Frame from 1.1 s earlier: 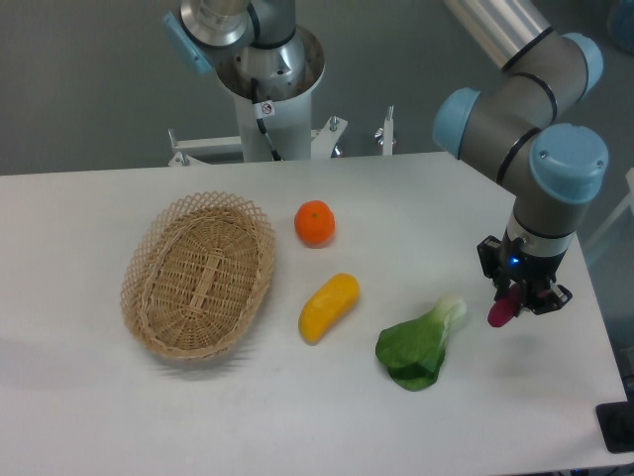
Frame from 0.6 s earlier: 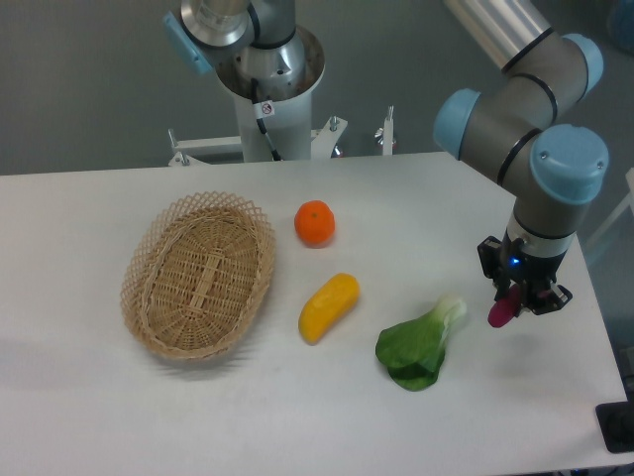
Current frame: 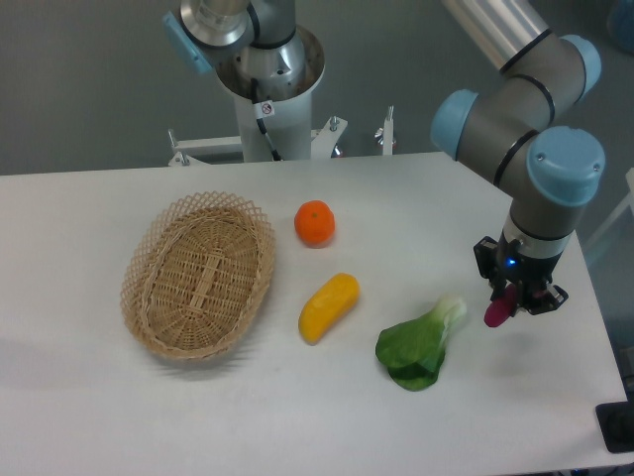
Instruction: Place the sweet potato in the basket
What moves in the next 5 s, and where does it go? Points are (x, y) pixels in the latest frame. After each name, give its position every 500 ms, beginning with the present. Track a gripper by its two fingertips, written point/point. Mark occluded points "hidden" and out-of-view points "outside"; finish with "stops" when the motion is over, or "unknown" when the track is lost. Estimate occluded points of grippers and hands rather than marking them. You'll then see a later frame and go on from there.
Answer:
purple sweet potato: (507, 303) (461, 314) (372, 321) (286, 293) (236, 266) (211, 267) (204, 273) (202, 278) (200, 283) stops
gripper: (511, 306)/(505, 301) (460, 320)/(454, 315) (375, 332)/(370, 327) (270, 300)/(267, 294) (227, 262)/(225, 257) (201, 275)/(194, 264) (209, 289)/(184, 246) (245, 306)/(214, 265) (356, 306)/(317, 268) (448, 282)/(409, 245) (509, 302)/(466, 264)

